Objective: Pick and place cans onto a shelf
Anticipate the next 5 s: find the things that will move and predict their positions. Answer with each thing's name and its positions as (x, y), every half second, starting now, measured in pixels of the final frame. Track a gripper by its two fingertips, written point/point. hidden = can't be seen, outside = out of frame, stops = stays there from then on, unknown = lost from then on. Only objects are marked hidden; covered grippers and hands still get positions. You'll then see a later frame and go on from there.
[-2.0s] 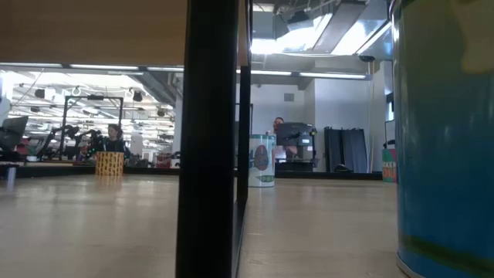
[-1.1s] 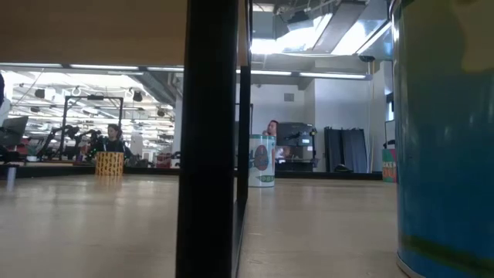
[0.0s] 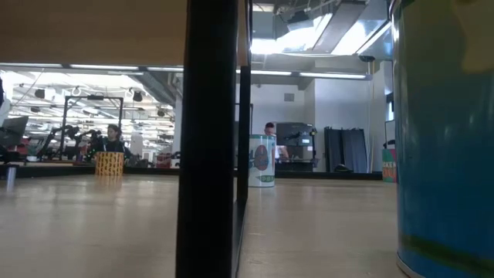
blue and green can: (482, 133) (482, 133) (482, 133) (482, 133) (482, 133) (482, 133) (481, 133) (481, 133) (472, 115) (460, 50) (438, 2)
black robot gripper: outside outside outside (413, 60)/(492, 52) (417, 89)/(492, 81) (422, 95)/(492, 88) (427, 102)/(492, 94) (432, 108)/(492, 100) (431, 92)/(492, 84) (428, 42)/(492, 35) outside

